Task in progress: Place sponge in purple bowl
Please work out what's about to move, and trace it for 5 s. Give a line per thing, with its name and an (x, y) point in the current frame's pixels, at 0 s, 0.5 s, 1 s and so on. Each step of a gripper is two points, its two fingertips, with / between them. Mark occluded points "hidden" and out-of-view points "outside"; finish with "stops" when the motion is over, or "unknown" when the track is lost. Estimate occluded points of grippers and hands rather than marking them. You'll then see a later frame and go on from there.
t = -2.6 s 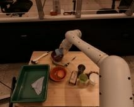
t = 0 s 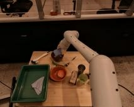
blue sponge: (58, 52) (57, 53) (57, 53) (56, 53) (57, 54) (58, 56) stops
robot's right gripper: (60, 52)/(59, 51) (59, 52)/(59, 52) (59, 52)/(58, 52) (60, 55)/(56, 50) (62, 57)/(55, 47) (62, 56)/(55, 47) (62, 56)/(55, 47) stops

